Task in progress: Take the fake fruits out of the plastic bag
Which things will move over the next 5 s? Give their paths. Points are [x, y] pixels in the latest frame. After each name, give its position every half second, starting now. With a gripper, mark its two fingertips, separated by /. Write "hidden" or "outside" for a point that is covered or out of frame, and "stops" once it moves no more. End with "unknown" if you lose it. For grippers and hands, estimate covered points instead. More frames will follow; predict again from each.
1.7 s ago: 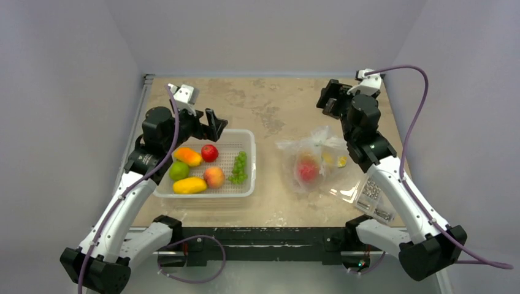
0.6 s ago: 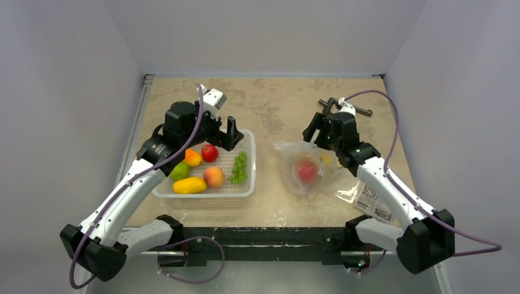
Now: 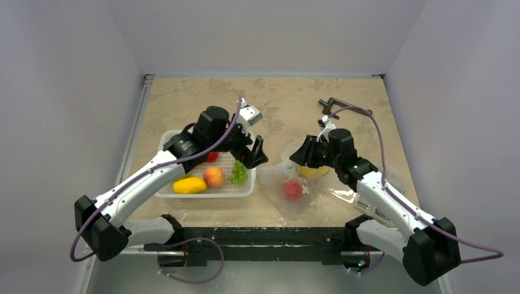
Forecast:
clear plastic bag: [293, 183] [294, 184] [295, 184] [296, 184] [297, 177] [301, 165] [304, 159] [303, 163] [301, 166] [298, 168] [296, 169]
red apple: [292, 190] [293, 190] [293, 190] [291, 190] [290, 185] [290, 173] stops
yellow pear: [308, 171] [308, 171] [308, 172] [307, 171] [305, 167] [307, 162] [312, 159] stops
clear plastic box of screws: [364, 196] [364, 196] [364, 196] [364, 195] [364, 194] [362, 190] [359, 185] [360, 186] [360, 188] stops
robot's left gripper: [253, 143]/[268, 159] [274, 159]/[284, 171] [281, 177]/[283, 179] [281, 176]/[281, 176] [279, 172]/[279, 172] [279, 168]/[279, 168] [280, 166]/[280, 166] [279, 165]/[279, 165] [275, 161]/[282, 169] [280, 142]/[290, 152] [283, 150]/[285, 151]
robot's right gripper: [290, 157]/[295, 158] [292, 150]/[300, 150] [293, 153]/[303, 153] [291, 156]/[297, 156] [294, 139]/[294, 139] [305, 120]/[305, 120] [315, 106]/[315, 106] [304, 111]/[318, 113] [293, 136]/[308, 137] [292, 134]/[305, 135] [293, 138]/[301, 139]

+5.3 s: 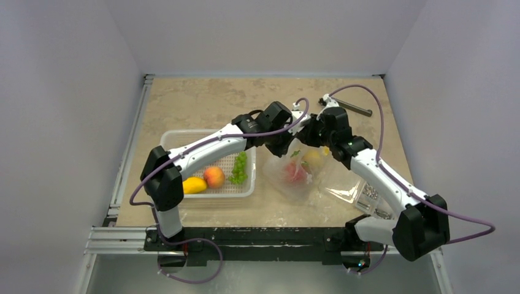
clear plastic bag: [298, 168] [310, 155] [311, 151] [312, 150] [312, 152] [310, 153] [311, 153] [314, 151] [312, 144] [297, 133] [288, 133]
red apple: [295, 172] [304, 165] [306, 164] [306, 165] [307, 167] [308, 169] [311, 168] [310, 169] [305, 163] hidden [288, 167]
yellow pear: [313, 158] [320, 152] [320, 149] [321, 150] [321, 150] [321, 152] [321, 151] [321, 154] [317, 151] hidden hidden
orange-yellow citrus fruit: hidden [307, 154] [306, 153] [306, 154] [306, 154] [304, 154] [302, 152] hidden [299, 141] hidden [276, 135]
robot's left gripper: [287, 153]/[287, 153] [291, 151]/[291, 151] [291, 154]/[291, 154] [292, 154]/[292, 154] [289, 152]/[295, 158] [288, 152]/[292, 156] [290, 160]/[290, 160] [294, 160]/[294, 160] [290, 155]/[290, 155] [296, 157]/[296, 157] [298, 165]/[298, 165]
robot's right gripper: [298, 135]/[299, 135] [318, 106]/[318, 106] [314, 102]/[319, 104] [308, 119]/[319, 121] [304, 122]/[304, 122] [304, 127]/[304, 127] [314, 106]/[314, 106] [318, 93]/[318, 93] [322, 75]/[322, 75] [315, 59]/[320, 61] [307, 98]/[329, 104]

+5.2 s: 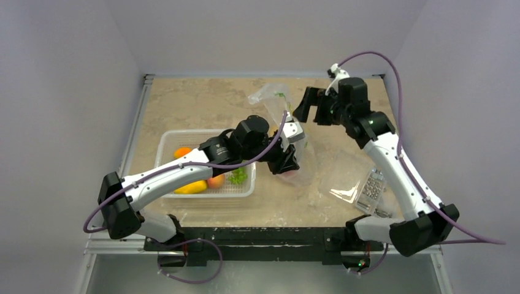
clear plastic bag: [286, 134] [291, 149] [297, 154] [296, 159] [291, 159] [284, 154] [280, 151] [277, 151] [279, 153] [288, 138] [293, 130]
red apple: [288, 167] [286, 169] [289, 167] [294, 170] [292, 171] [289, 172] [288, 173] [286, 175] [285, 177] [291, 165] [296, 159]
yellow pear: hidden [299, 136] hidden [302, 151] [298, 151] [293, 151] [290, 152] [287, 154] [286, 155] [292, 147] [296, 143]
orange-yellow citrus fruit: [276, 135] [279, 140] [280, 140] [283, 147] [281, 142] [276, 139] [274, 140] [278, 140] [275, 142] [274, 137] [276, 136]
robot's left gripper: [297, 162]/[299, 167] [276, 138]/[287, 164] [261, 139]/[280, 153] [257, 127]/[275, 141] [261, 133]/[276, 144] [269, 150]/[284, 156] [250, 147]/[271, 147] [241, 146]/[261, 136] [263, 163]/[278, 152] [264, 164]/[264, 164] [271, 163]/[271, 163]
robot's right gripper: [294, 113]/[315, 115] [288, 169]/[296, 168] [286, 153]/[305, 150] [275, 131]/[296, 126] [277, 129]/[282, 128] [278, 124]/[278, 124] [279, 122]/[279, 122] [279, 127]/[279, 127] [281, 122]/[281, 122] [302, 95]/[302, 95] [304, 67]/[304, 67]

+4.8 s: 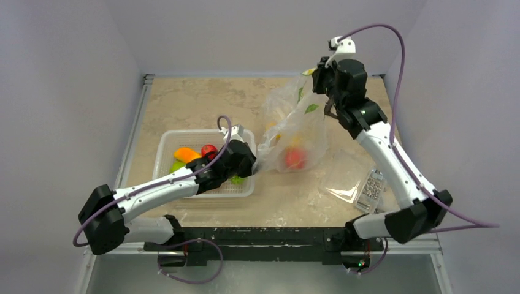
clear plastic bag: [293, 128] [293, 134] [292, 136] [290, 138] [288, 139] [285, 143] [284, 144] [293, 131] [299, 122] [291, 139] [290, 136]
red apple: [294, 158] [300, 161] [299, 161] [298, 160] [296, 160] [296, 161] [297, 162] [306, 153] [317, 141] hidden hidden
yellow pear: [296, 142] [297, 144] [296, 144] [294, 144] [293, 145] [292, 146] [294, 146] [301, 136] [308, 126] [309, 132] [307, 132]
orange-yellow citrus fruit: [274, 133] [280, 139] [279, 139] [278, 138] [276, 137] [276, 138] [277, 138] [286, 127] [295, 118] [295, 126] [293, 129]
clear plastic box of screws: [357, 184] [357, 184] [358, 187] [359, 191] [361, 195] stops
robot's left gripper: [262, 165]/[262, 165] [278, 162]/[278, 162] [275, 162]/[284, 160] [254, 161]/[272, 162] [245, 129]/[270, 137] [240, 127]/[265, 137] [239, 122]/[261, 131] [275, 93]/[275, 93] [270, 105]/[270, 105] [242, 120]/[257, 124] [269, 141]/[277, 143]
robot's right gripper: [314, 72]/[314, 72] [298, 90]/[320, 90] [289, 118]/[312, 119] [301, 152]/[304, 152] [303, 150]/[303, 150] [303, 156]/[303, 156] [303, 156]/[303, 156] [322, 154]/[322, 154] [324, 137]/[324, 137] [310, 160]/[310, 160] [305, 156]/[305, 156]

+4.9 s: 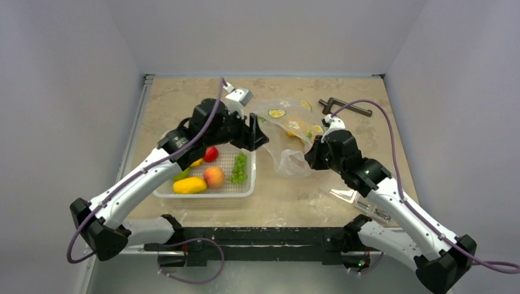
clear plastic bag: [290, 136] [289, 137] [289, 139] [294, 143] [294, 147] [294, 148] [293, 148] [292, 148] [283, 147] [291, 156] [290, 157]
red apple: hidden hidden hidden [309, 173] [305, 178] [303, 179] [300, 179] [300, 180] hidden [281, 147] [294, 128]
yellow pear: [307, 132] hidden hidden hidden hidden hidden hidden hidden hidden [288, 162] [288, 163]
orange-yellow citrus fruit: [293, 129] hidden hidden hidden hidden hidden hidden hidden hidden [278, 154] [277, 151]
clear plastic box of screws: [363, 196] [364, 196] [364, 196] [366, 196] [366, 196] [366, 196] [366, 196] [366, 195] [367, 192] [368, 187] [367, 185]
robot's left gripper: [255, 133]/[267, 138] [291, 149]/[293, 150] [310, 150]/[315, 152] [317, 158]/[329, 164] [308, 168]/[321, 175] [298, 170]/[315, 181] [294, 172]/[310, 183] [298, 173]/[310, 181] [286, 160]/[301, 168] [280, 139]/[296, 147] [289, 125]/[305, 133]

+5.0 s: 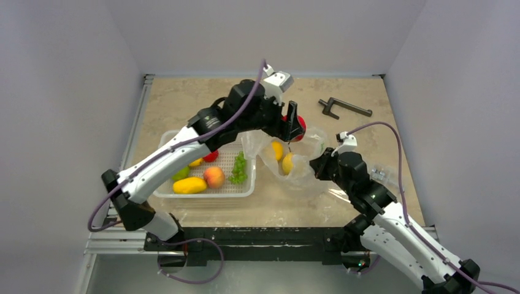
clear plastic bag: [289, 158] [285, 147] [286, 146] [288, 145] [288, 146] [286, 147] [286, 150] [290, 155] [294, 159] [294, 155] [293, 152]
red apple: [295, 127] [235, 155] [223, 163] stops
yellow pear: [288, 163] [292, 155] [295, 153] [300, 152] [299, 152] [300, 152] [300, 153] [302, 155] [303, 157] [305, 155] [305, 148]
orange-yellow citrus fruit: [277, 150] [276, 146] [278, 147] [282, 147] [281, 147] [281, 147] [280, 147] hidden hidden hidden [294, 138]
robot's left gripper: [287, 121]/[302, 130] [221, 150]/[239, 157] [212, 164]/[230, 167] [215, 155]/[233, 156] [214, 156]/[231, 156] [210, 156]/[232, 155] [228, 149]/[247, 150] [287, 160]/[297, 165] [290, 155]/[295, 157] [276, 146]/[293, 152] [279, 146]/[298, 152]
robot's right gripper: [310, 162]/[310, 162] [313, 142]/[313, 142] [318, 141]/[318, 141] [319, 144]/[319, 144] [319, 144]/[319, 144] [318, 146]/[318, 146] [313, 160]/[313, 160] [316, 176]/[316, 176] [316, 173]/[316, 173] [313, 175]/[313, 175] [310, 174]/[310, 174]

